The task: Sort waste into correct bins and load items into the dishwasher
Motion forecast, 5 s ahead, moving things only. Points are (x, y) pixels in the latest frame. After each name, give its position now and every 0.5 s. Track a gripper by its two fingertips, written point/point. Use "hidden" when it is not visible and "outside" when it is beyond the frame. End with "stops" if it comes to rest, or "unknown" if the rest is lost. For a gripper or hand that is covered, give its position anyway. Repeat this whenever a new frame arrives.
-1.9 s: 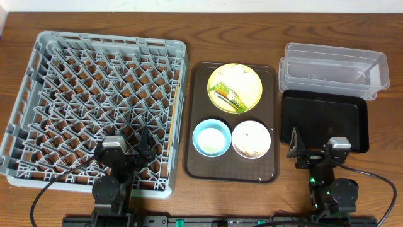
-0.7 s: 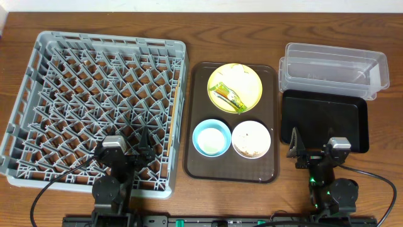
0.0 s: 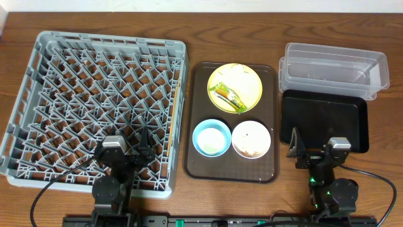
crumpled white napkin: (237, 78) (237, 78) (237, 78) (237, 78) (237, 78) (237, 78) (236, 77) (235, 77) (234, 76) (266, 58) (296, 57)
left gripper: (145, 128)/(112, 128) (147, 131)/(108, 131) (142, 131)/(101, 131) (142, 139)/(96, 139) stops
right gripper: (295, 128)/(331, 129) (292, 129)/(330, 131) (287, 129)/(322, 129) (281, 119)/(306, 95) (264, 107)/(281, 83) (243, 95)/(255, 76) (231, 86)/(239, 72) (233, 83)/(238, 74) (236, 79)/(238, 75) (269, 61)/(271, 57) (299, 59)/(302, 52)

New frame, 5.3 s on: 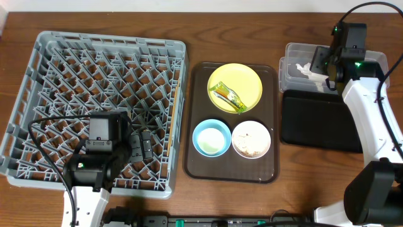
green snack wrapper: (229, 97) (229, 97) (229, 97) (229, 97) (229, 96) (230, 93) (258, 68) (297, 36) hidden (310, 78) (308, 84)
right gripper: (316, 73)/(319, 61) (268, 89)/(275, 76) (230, 102)/(239, 89) (229, 101)/(237, 93) (231, 99)/(235, 94) (232, 96)/(236, 92) (256, 76)/(260, 72) (303, 56)/(306, 53) (317, 67)/(320, 61) (307, 76)/(311, 63) (271, 109)/(275, 91)

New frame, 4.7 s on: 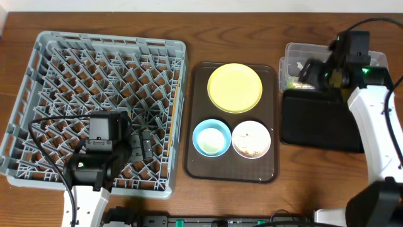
pale pink bowl: (251, 139) (251, 139) (251, 139) (253, 141) (258, 134) (278, 114) (291, 112) (304, 109) (309, 110) (320, 112) (330, 114)
rice food scraps: (251, 144) (251, 144) (251, 144) hidden hidden hidden hidden hidden (314, 127) (318, 127) (322, 127)
right gripper: (302, 79)/(307, 63) (250, 128)/(253, 110) (239, 150)/(247, 139) (240, 151)/(244, 146) (245, 142)/(249, 138) (266, 120)/(269, 116) (285, 110)/(288, 107) (303, 100)/(306, 98) (312, 100)/(315, 98) (327, 102)/(329, 102) (341, 103)/(343, 105)

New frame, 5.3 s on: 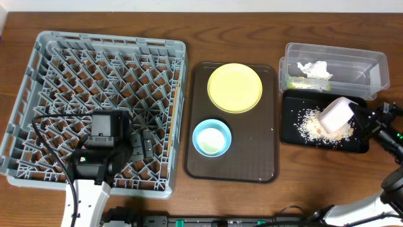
pale pink bowl: (336, 115) (326, 111) (314, 107) (275, 91) (237, 80) (230, 83) (227, 76) stops
white cup: (211, 140) (211, 140) (211, 140) (211, 140) (211, 140) (211, 140) (211, 140) (212, 140) (223, 128) (229, 110) (222, 108)
left gripper: (143, 139)/(95, 139) (143, 139)/(95, 139) (143, 139)/(95, 139) (143, 139)/(95, 139) (143, 139)/(95, 139) (143, 139)/(95, 139) (143, 139)/(95, 139) (143, 139)/(95, 139) (151, 132)/(110, 129) (177, 112)/(155, 109) (211, 108)/(204, 108)
right gripper: (349, 104)/(351, 108) (338, 100)/(340, 104) (324, 96)/(326, 100) (274, 88)/(278, 91) (231, 91)/(235, 90) (224, 96)/(228, 94) (222, 106)/(235, 97) (220, 135)/(228, 133) (231, 125)/(234, 122) (239, 106)/(241, 105) (231, 102)/(233, 105)

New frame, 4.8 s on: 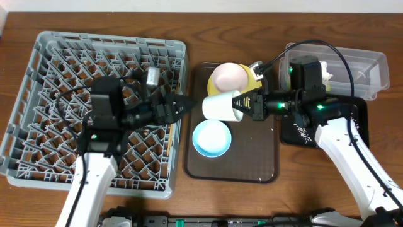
white cup: (222, 107) (222, 110) (223, 112) (223, 113) (223, 113) (223, 113) (224, 112) (224, 108) (224, 105) (222, 107) (195, 102)
left gripper: (196, 102)/(189, 103) (226, 115)/(220, 112) (229, 116)/(223, 113) (229, 116)/(223, 113) (229, 116)/(223, 113) (230, 116)/(223, 113) (229, 114)/(223, 112) (227, 111)/(222, 109) (225, 108)/(220, 106) (224, 110)/(219, 108) (200, 105)/(192, 98)
right gripper: (232, 102)/(234, 105) (231, 103)/(233, 105) (234, 104)/(236, 107) (234, 105)/(236, 108) (234, 107)/(236, 109) (235, 106)/(236, 109) (236, 106)/(238, 108) (237, 104)/(239, 106) (238, 102)/(240, 105) (238, 102)/(240, 104) (249, 116)/(252, 117)

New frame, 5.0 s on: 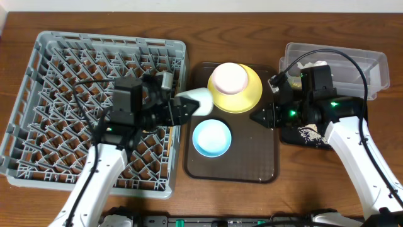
white cup: (195, 102) (164, 101) hidden (117, 128) (120, 129) hidden hidden hidden hidden hidden hidden
left gripper: (200, 105)/(192, 98) (155, 110)/(135, 104) (131, 123)/(105, 120) (129, 126)/(105, 125) (133, 128)/(108, 128) (136, 130)/(112, 130) (147, 130)/(122, 129) (157, 130)/(133, 127) (161, 134)/(136, 132) (159, 137)/(135, 135) (161, 134)/(135, 132)
right gripper: (249, 116)/(252, 117) (255, 120)/(257, 121) (256, 121)/(259, 122) (257, 121)/(259, 122) stops

